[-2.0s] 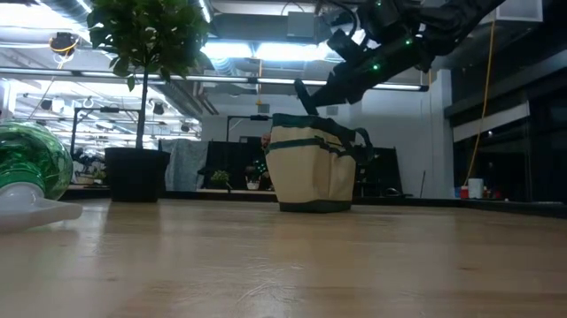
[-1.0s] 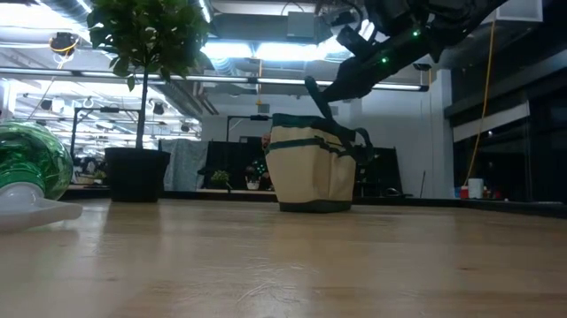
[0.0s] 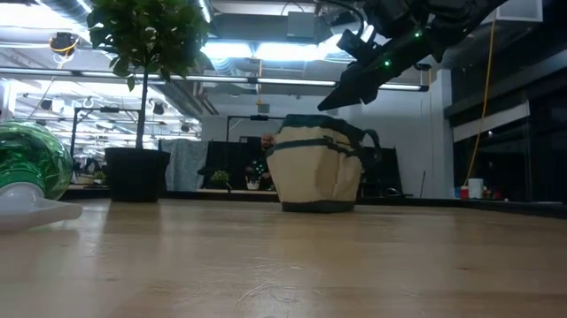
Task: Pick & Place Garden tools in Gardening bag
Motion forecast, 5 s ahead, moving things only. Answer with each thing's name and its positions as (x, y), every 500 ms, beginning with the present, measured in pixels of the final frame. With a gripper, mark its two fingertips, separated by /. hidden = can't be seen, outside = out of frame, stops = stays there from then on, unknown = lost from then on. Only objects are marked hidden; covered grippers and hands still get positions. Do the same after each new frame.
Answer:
robot's right gripper: (318, 108)/(320, 106) (315, 104)/(316, 103) (330, 102)/(325, 110) (358, 116)/(351, 128) (403, 120)/(386, 132) (477, 80)/(445, 95) (494, 74)/(459, 86) (495, 84)/(461, 91) (490, 84)/(461, 91) (476, 87)/(455, 92) (471, 90)/(451, 94)

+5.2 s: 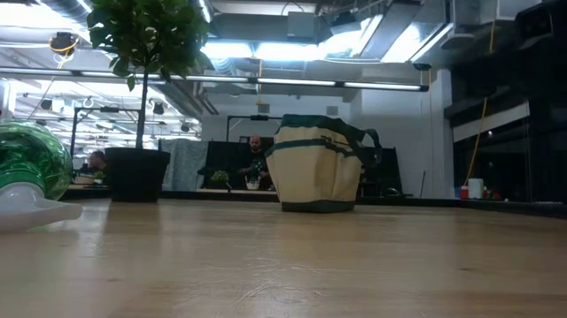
green spray bottle: (30, 177) (30, 177) (30, 177) (30, 177) (30, 177) (30, 177) (30, 177) (30, 177) (35, 177) (93, 150) (206, 93)
robot's left gripper: outside outside outside outside outside (138, 74)/(116, 55) (30, 153)/outside (42, 185)/outside (48, 204)/outside (121, 174)/(95, 179) (258, 93)/(252, 90)
robot's right gripper: (470, 68)/(450, 74) (455, 85)/(440, 89) (449, 97)/(436, 99) stops

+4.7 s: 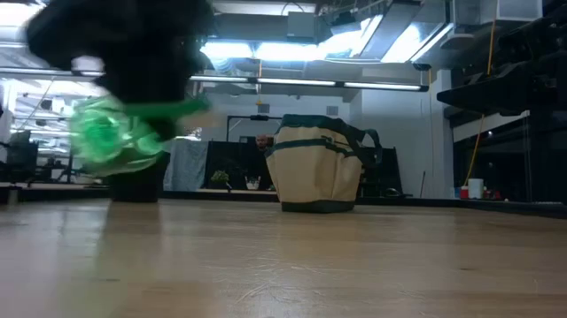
green spray bottle: (126, 132) (259, 67) (286, 67) (314, 67) (342, 66) (330, 109) (320, 140) (320, 142) (325, 148) stops
robot's left gripper: (178, 138)/(163, 141) (299, 53)/(296, 45) outside outside (354, 52)/(364, 48) (334, 114)/(344, 112) (331, 136)/(341, 132) (329, 138)/(341, 134) (326, 86)/(338, 78) (313, 44)/(320, 35) (251, 42)/(253, 32)

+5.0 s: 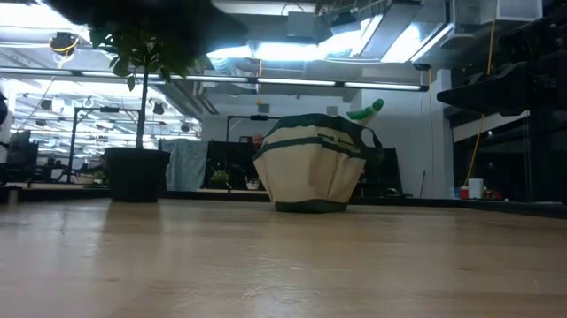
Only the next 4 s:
robot's left gripper: (251, 42)/(253, 32) (214, 55)/(214, 45) stops

